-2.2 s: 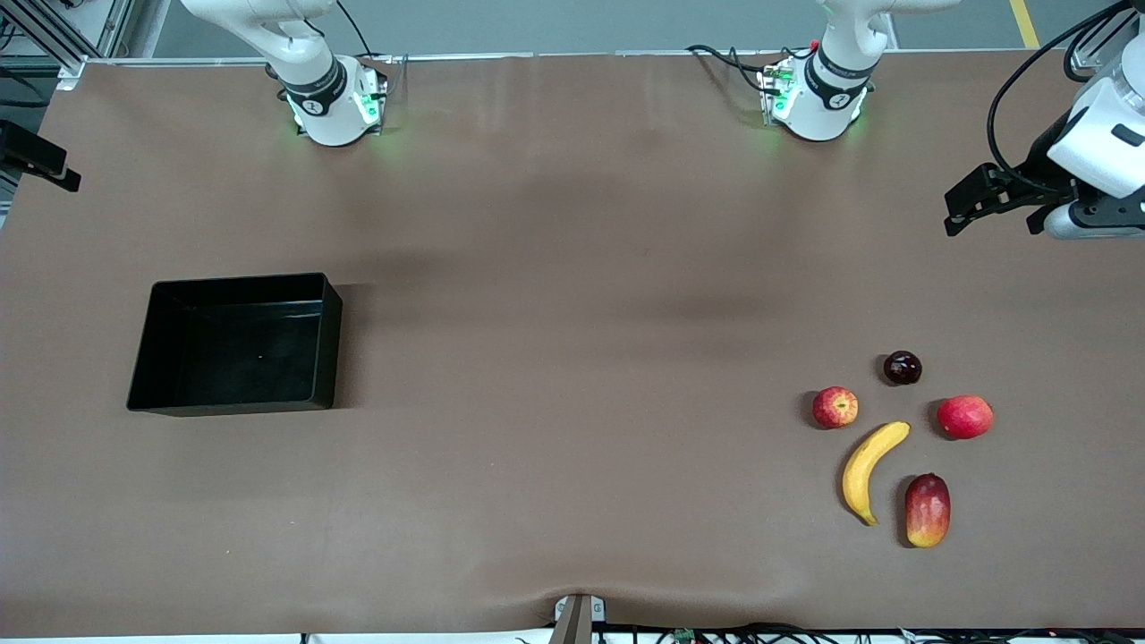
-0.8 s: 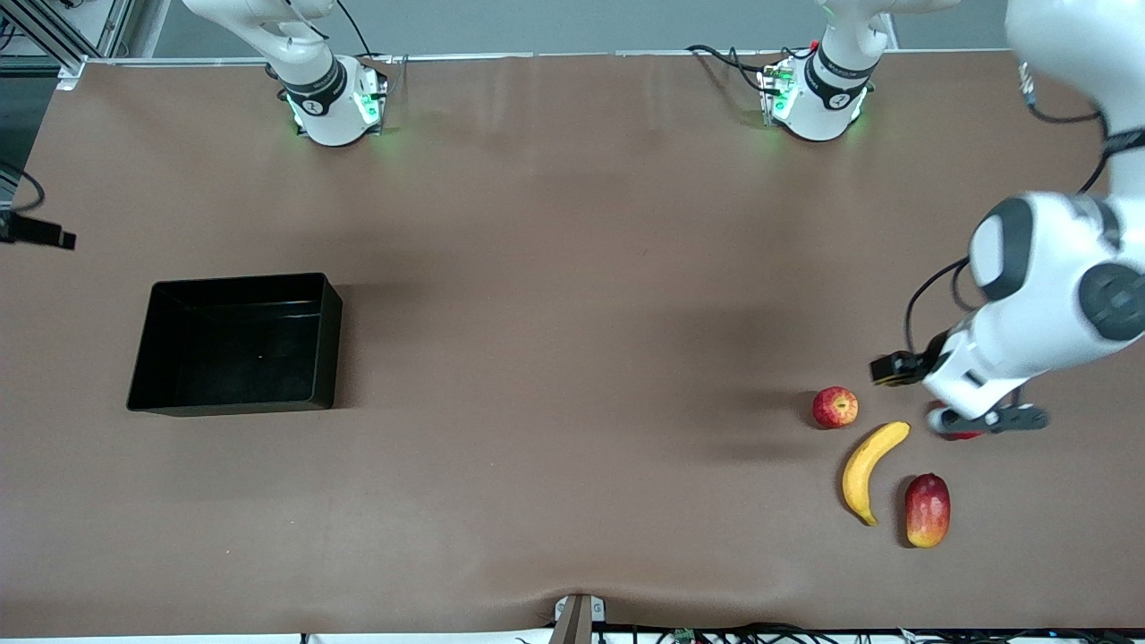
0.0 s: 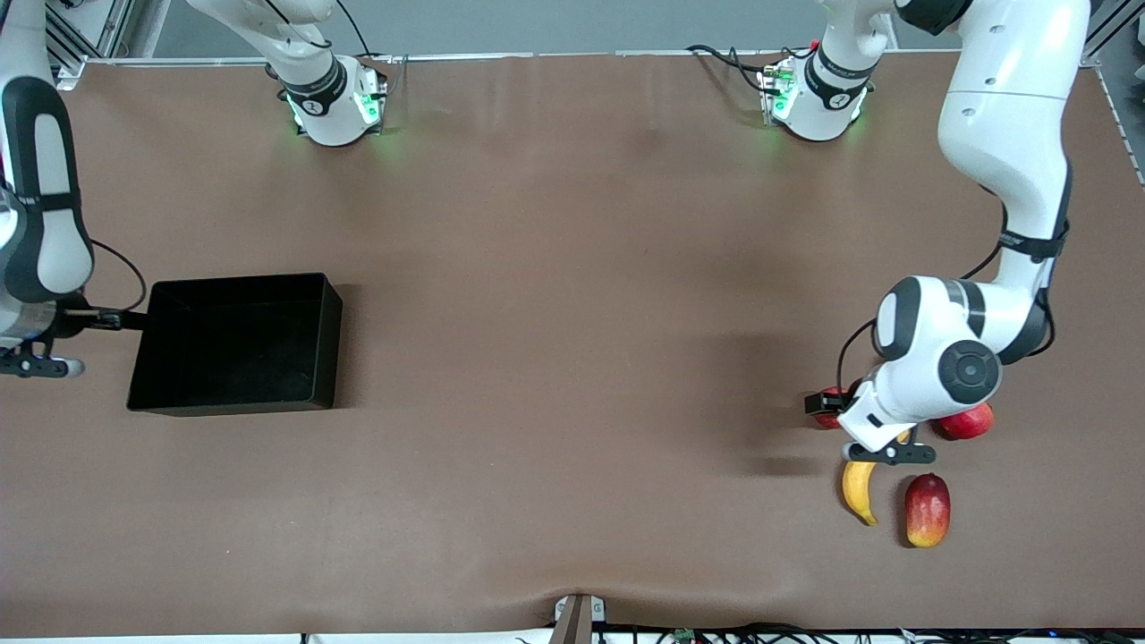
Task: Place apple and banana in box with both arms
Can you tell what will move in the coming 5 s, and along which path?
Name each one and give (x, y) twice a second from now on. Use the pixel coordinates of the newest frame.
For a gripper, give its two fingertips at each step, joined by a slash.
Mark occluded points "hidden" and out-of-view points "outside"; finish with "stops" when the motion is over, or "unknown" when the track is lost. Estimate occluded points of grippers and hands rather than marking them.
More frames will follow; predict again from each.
black box: (236, 343) (236, 343) (247, 336) (335, 358) (469, 362) (551, 360) (572, 363) stops
red-yellow apple: (836, 408) (832, 408) (832, 408) (840, 406) (826, 388) hidden hidden hidden (614, 338) stops
robot's left gripper: (812, 410)/(861, 411) (813, 406)/(859, 411) (815, 404)/(851, 408) (821, 405)/(856, 410) (827, 380)/(866, 386) (736, 349)/(775, 351) (643, 331)/(679, 332) (610, 336)/(643, 338) (598, 334)/(633, 337) (610, 363)/(664, 363) (759, 419)/(817, 426)
robot's right gripper: (104, 321)/(151, 325) (152, 336)/(161, 335) (162, 326)/(165, 326) (248, 336)/(251, 336) (380, 345)/(383, 345) (473, 345)/(476, 345) (456, 351)/(484, 354) (284, 333)/(340, 350) (105, 278)/(165, 304) outside/(59, 215) outside/(66, 203)

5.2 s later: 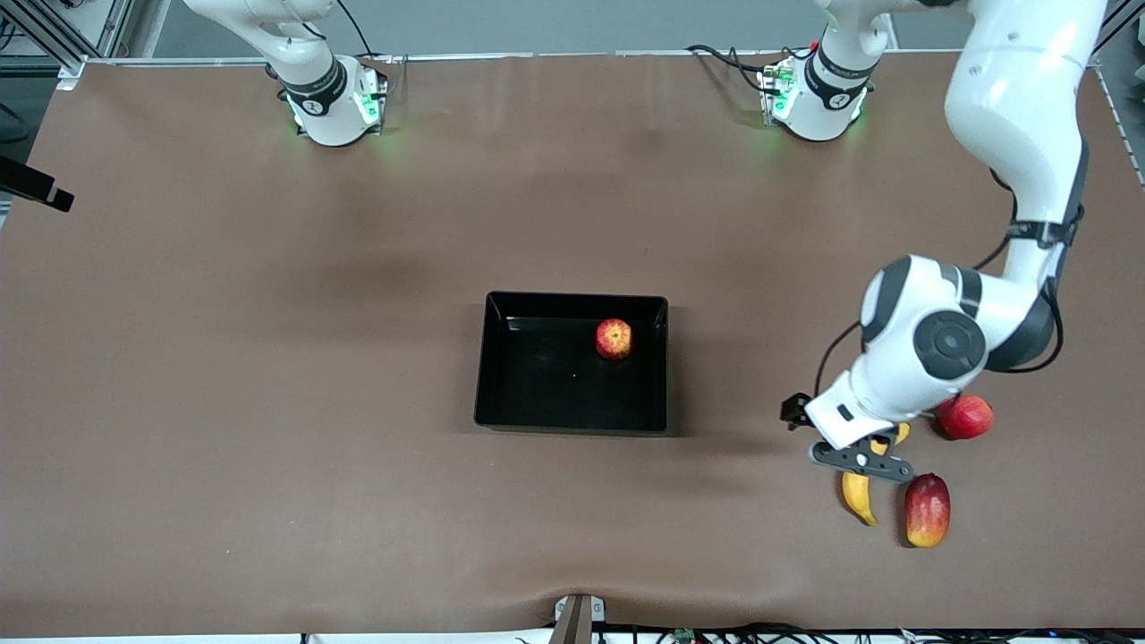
yellow banana: (868, 469) (868, 469) (868, 469) (863, 472) (801, 444) (669, 385) (595, 359) (570, 362) (558, 363) stops
robot's left gripper: (790, 425)/(846, 438) (823, 437)/(872, 460) (841, 448)/(885, 475) (850, 459)/(867, 471) (788, 427)/(807, 438) (634, 361)/(654, 368) (558, 338)/(577, 344) (542, 350)/(559, 355) (541, 358)/(558, 363) (536, 366)/(584, 377) (636, 390)/(699, 388)

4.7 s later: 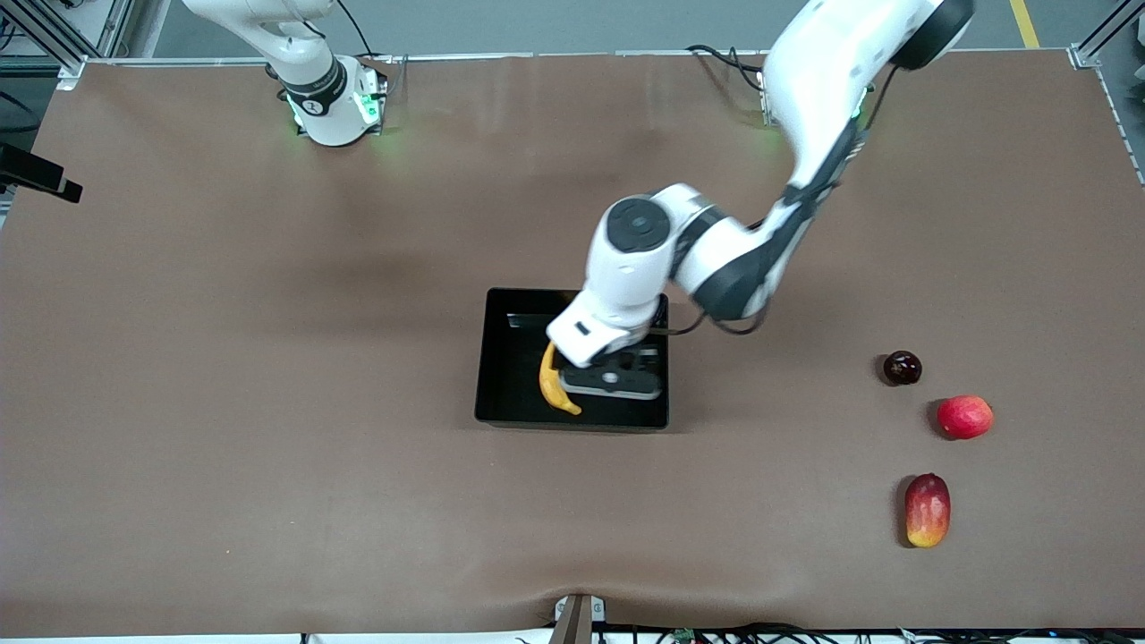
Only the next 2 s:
robot's left gripper: (570, 379)/(626, 384) (709, 388)/(776, 379) (865, 355)/(938, 345) (939, 266)/(1021, 260) (959, 215)/(1042, 210)
robot's right gripper: (8, 184)/(78, 193) (17, 185)/(86, 192) (22, 184)/(92, 190) (31, 185)/(100, 190) (40, 186)/(109, 190)

